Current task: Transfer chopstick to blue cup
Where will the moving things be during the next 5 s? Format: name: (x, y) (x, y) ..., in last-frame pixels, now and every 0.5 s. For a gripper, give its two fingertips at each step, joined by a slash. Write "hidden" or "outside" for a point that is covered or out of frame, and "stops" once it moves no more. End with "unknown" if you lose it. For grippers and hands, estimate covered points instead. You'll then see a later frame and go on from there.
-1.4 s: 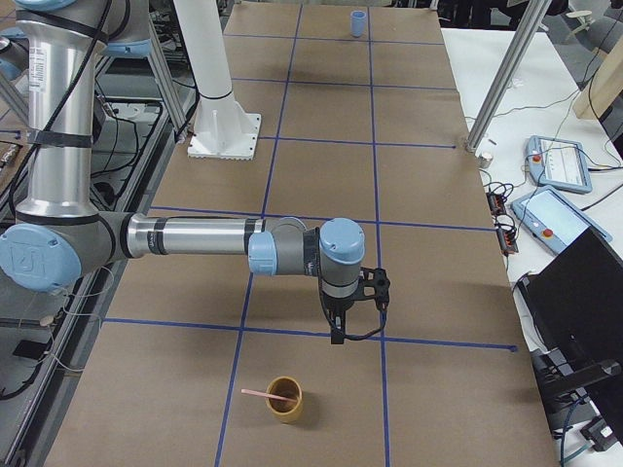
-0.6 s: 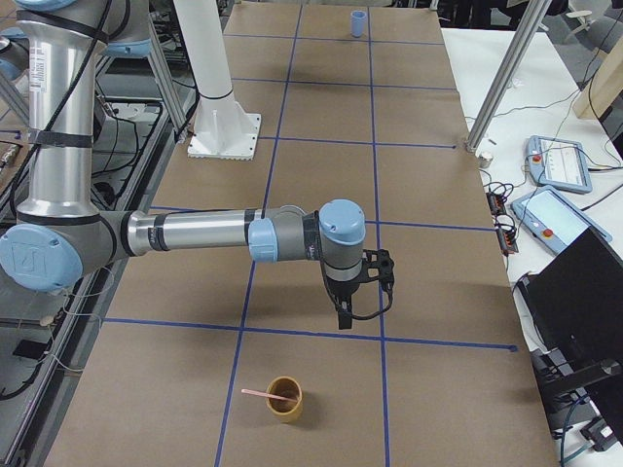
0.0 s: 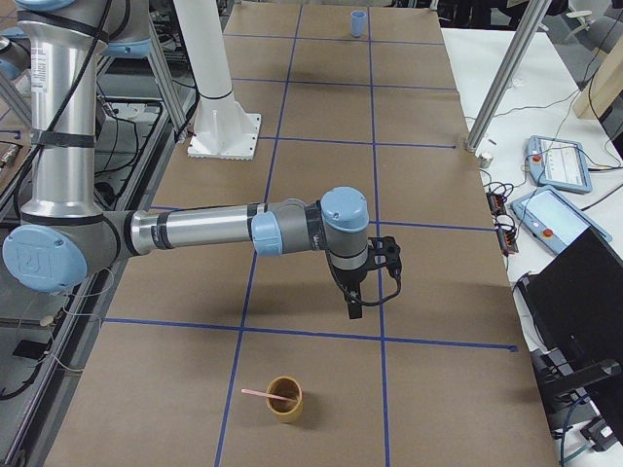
blue cup: (357, 23) (357, 23) (357, 23) (357, 23) (357, 23) (357, 23) (357, 23) (357, 23) (360, 23) (363, 23) (359, 41)
robot's left gripper: outside outside outside outside/(356, 8) (357, 7)/(353, 16) (358, 14)/(354, 23) (359, 21)/(356, 27) (355, 25)/(355, 25) (356, 23)/(355, 23) (361, 16)/(361, 17) (364, 42)/(364, 43)

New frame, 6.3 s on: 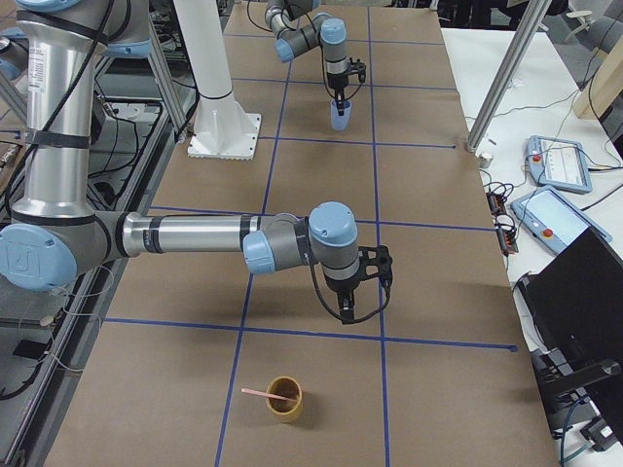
blue cup: (340, 116) (337, 121) (334, 126) stops
robot's left gripper: (341, 116)/(341, 117) (335, 128)/(335, 128) (333, 129)/(333, 131) (332, 118)/(331, 131) (335, 85)/(334, 97) (368, 43)/(362, 56) (382, 6)/(375, 19) outside/(373, 3) outside/(358, 6) outside/(354, 7) outside/(351, 7)
robot's right gripper: (347, 285)/(350, 319) (345, 287)/(348, 320) (345, 287)/(348, 321) (345, 287)/(347, 321) (343, 288)/(346, 321) (319, 309)/(323, 345) (273, 345)/(276, 383) (253, 368)/(254, 408) (260, 368)/(260, 406) (249, 375)/(247, 410) (247, 389)/(247, 405)

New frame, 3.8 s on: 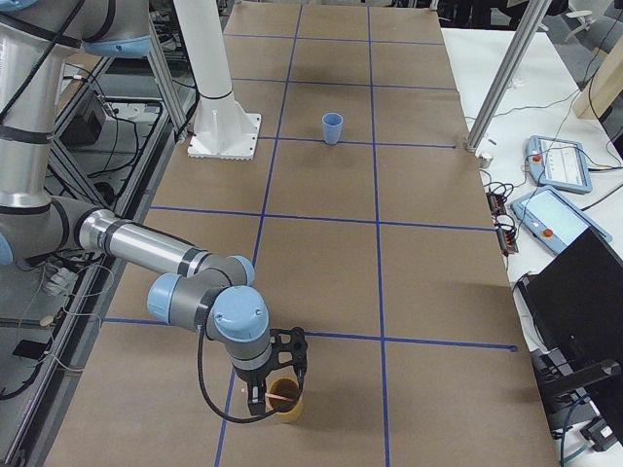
pink chopstick: (270, 395) (269, 395) (268, 395) (267, 398) (268, 400) (276, 395) (283, 391) (285, 381) (299, 376) (315, 372) (331, 367)
yellow-brown cup: (284, 399) (284, 399) (284, 399) (286, 406) (289, 411) (294, 409) (300, 408) (302, 404) (305, 402) (307, 400) (310, 397)
robot's left gripper: outside/(362, 4) outside/(355, 6) outside/(352, 7) stops
robot's right gripper: (260, 367)/(260, 406) (252, 373)/(251, 409) (247, 385)/(246, 407) (247, 392)/(247, 404) (247, 396)/(247, 400) (252, 394)/(252, 398) (262, 385)/(262, 389) (261, 375)/(262, 379) (260, 373)/(260, 377) (266, 372)/(267, 377) (296, 359)/(297, 363)

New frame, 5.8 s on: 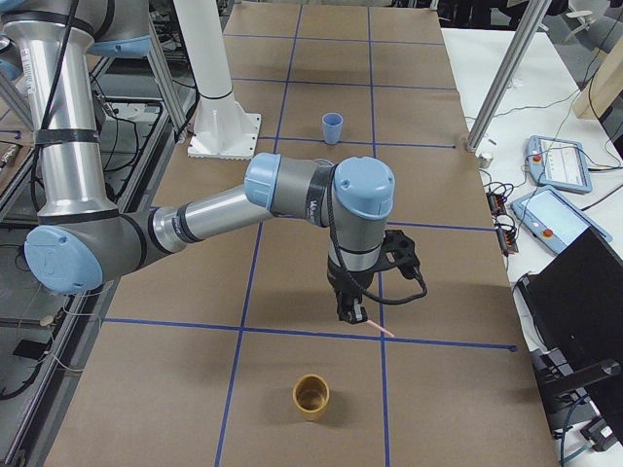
pink chopstick: (374, 325) (384, 266) (386, 209) (367, 159) (349, 135) (337, 119) (333, 115) stops
robot's right gripper: (342, 315)/(344, 318) (366, 262)/(368, 265) (368, 206)/(371, 208) (357, 161)/(359, 162) (343, 138)/(345, 139) (329, 119)/(332, 120) (323, 114)/(325, 114) stops

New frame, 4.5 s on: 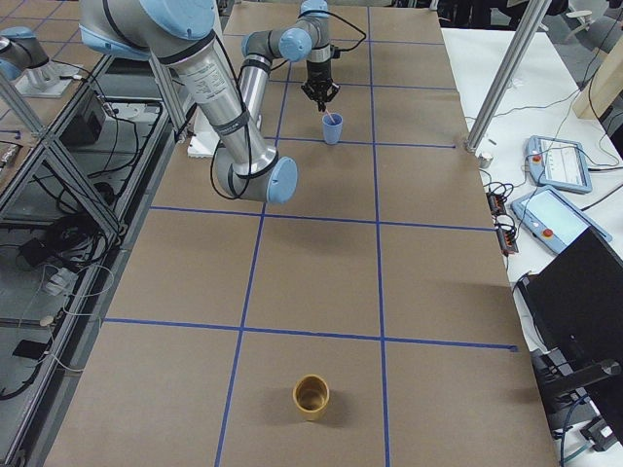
robot's right gripper: (321, 112)/(323, 113) (322, 113)/(324, 113) (323, 113)/(327, 112) (318, 109)/(334, 108) (321, 99)/(344, 99) (351, 119)/(375, 122) (388, 172)/(415, 182) (379, 249)/(403, 272) (327, 312)/(339, 346) (302, 332)/(307, 370) (306, 320)/(310, 358)

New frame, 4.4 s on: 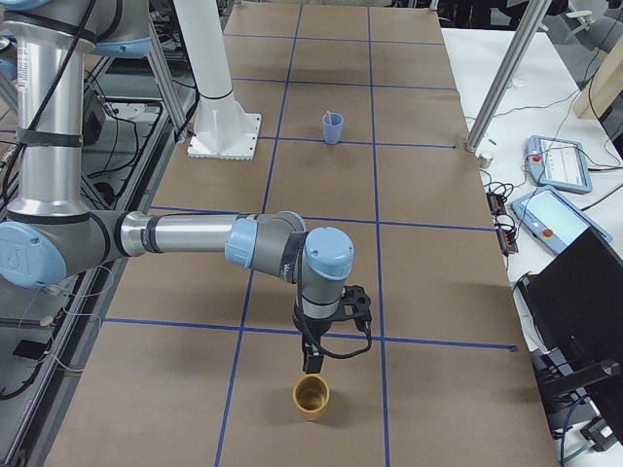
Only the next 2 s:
robot's right gripper: (303, 331)/(308, 368) (305, 321)/(309, 360) stops

